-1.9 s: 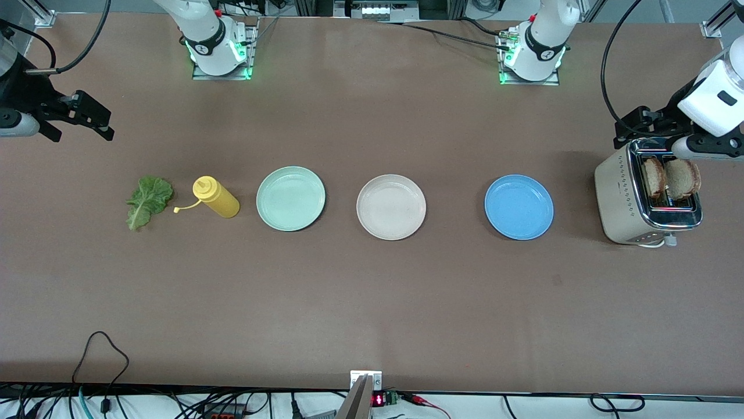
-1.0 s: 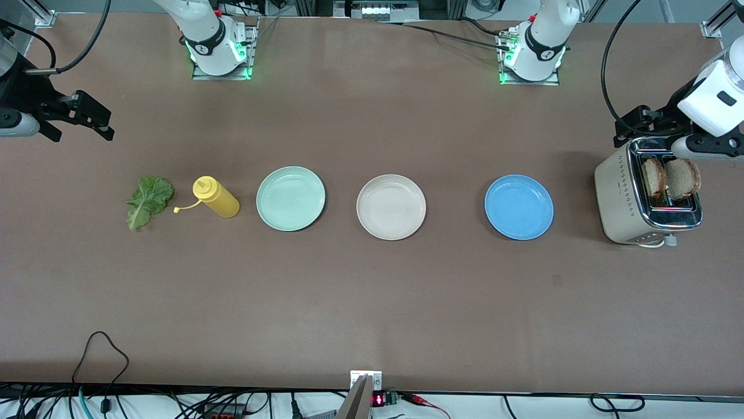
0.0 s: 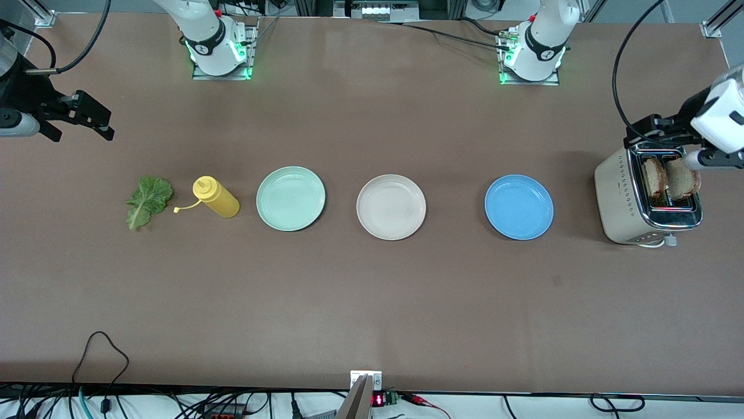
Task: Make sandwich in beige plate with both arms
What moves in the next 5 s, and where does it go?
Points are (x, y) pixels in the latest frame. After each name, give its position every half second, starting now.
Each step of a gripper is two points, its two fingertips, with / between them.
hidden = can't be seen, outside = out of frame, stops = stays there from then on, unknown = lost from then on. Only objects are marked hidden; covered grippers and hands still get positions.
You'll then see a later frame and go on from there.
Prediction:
bread slice: (648, 180) (648, 180) (648, 180) (648, 180) (648, 180) (648, 180) (657, 175) (631, 165) (567, 160) (475, 172) (416, 187)
robot's left gripper: (626, 144)/(671, 143) (654, 154)/(702, 150) (666, 167)/(711, 168) (643, 180)/(683, 182) (645, 179)/(673, 181) (652, 173)/(655, 173) (665, 161)/(669, 162) (667, 148)/(671, 149) (578, 145)/(581, 146) (485, 164)/(487, 165) (423, 184)/(425, 185)

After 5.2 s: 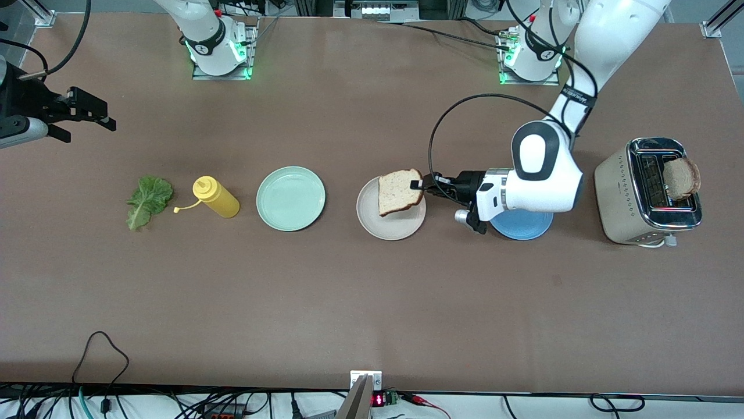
robot's left gripper: (411, 185)/(412, 186) (406, 192)/(407, 193) (403, 193)/(403, 194) (402, 192)/(403, 194) (405, 192)/(413, 202) (423, 185)/(440, 201) (457, 185)/(481, 202) (505, 187)/(536, 200) (566, 193)/(607, 200) (608, 175)/(655, 180) (618, 171)/(668, 174)
robot's right gripper: (71, 138)/(113, 127) (76, 147)/(115, 133) (89, 163)/(122, 144) (111, 178)/(135, 152) (134, 196)/(151, 165) (160, 203)/(172, 171) (186, 205)/(195, 175) (200, 209)/(210, 180) (210, 213)/(220, 184) (219, 216)/(229, 186) (225, 213)/(232, 190)

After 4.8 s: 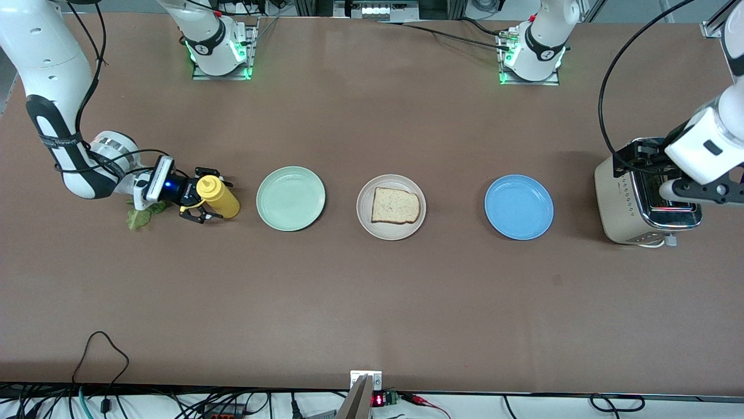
yellow mustard bottle: (217, 197) (216, 201) (217, 207) (230, 214) (262, 218) (295, 215) (312, 210) (314, 215) (315, 213) (319, 211) (332, 207)
robot's left gripper: (617, 173)/(666, 177) (624, 161)/(672, 164) (626, 152)/(675, 154) stops
robot's right gripper: (222, 215)/(231, 186) (227, 212)/(232, 194) (229, 217)/(233, 203) (240, 228)/(245, 213) (270, 232)/(276, 218) (301, 229)/(308, 216) (320, 224)/(325, 212) (319, 231)/(323, 219) (319, 231)/(321, 219) (322, 225)/(324, 212) (331, 225)/(332, 212)

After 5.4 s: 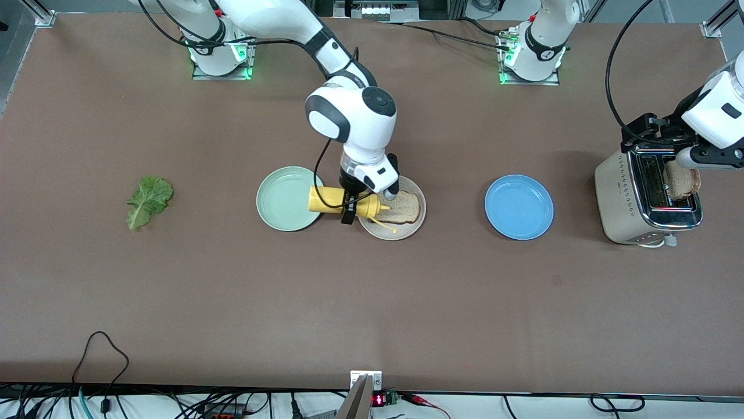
yellow mustard bottle: (345, 203) (347, 202) (356, 200) (354, 202) (336, 213) (294, 228) (257, 237) (229, 232) (213, 215) (207, 200) (211, 194)
robot's right gripper: (343, 219)/(343, 208) (344, 219)/(344, 209) (354, 217)/(353, 207) (354, 219)/(352, 209) (338, 230)/(340, 219) (305, 242)/(310, 228) (254, 249)/(259, 233) (233, 245)/(236, 229) (225, 225)/(226, 209) (225, 207)/(227, 193) (226, 199)/(228, 186)

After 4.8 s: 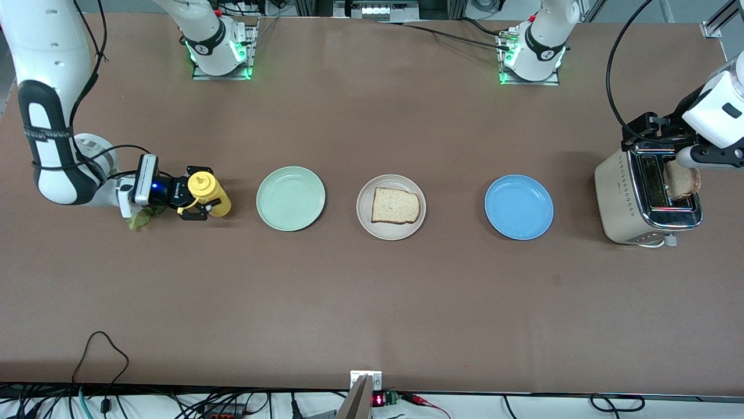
robot's right gripper: (225, 201)/(227, 188) (228, 199)/(229, 186) (227, 201)/(229, 182) (212, 209)/(216, 179) (181, 209)/(183, 178) (142, 220)/(143, 186) (124, 224)/(128, 189) (102, 222)/(120, 196) (90, 213)/(119, 207) (110, 221)/(140, 220) (118, 219)/(145, 220)

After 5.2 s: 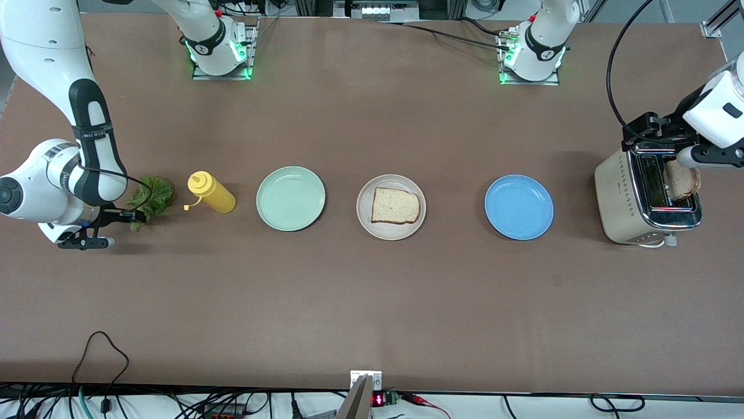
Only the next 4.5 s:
green lettuce leaf: (149, 200) (148, 204) (129, 204) (132, 197) (153, 188) (238, 176) (312, 192) (359, 205) (377, 208) (382, 210)
robot's right gripper: (123, 219)/(142, 219) (132, 220)/(134, 220) (113, 221)/(115, 220) (109, 217)/(110, 216) (154, 200)/(155, 199) (247, 182)/(248, 180) (324, 199)/(325, 197) (368, 214)/(369, 213) (393, 209)/(394, 208) (404, 208)/(405, 207)

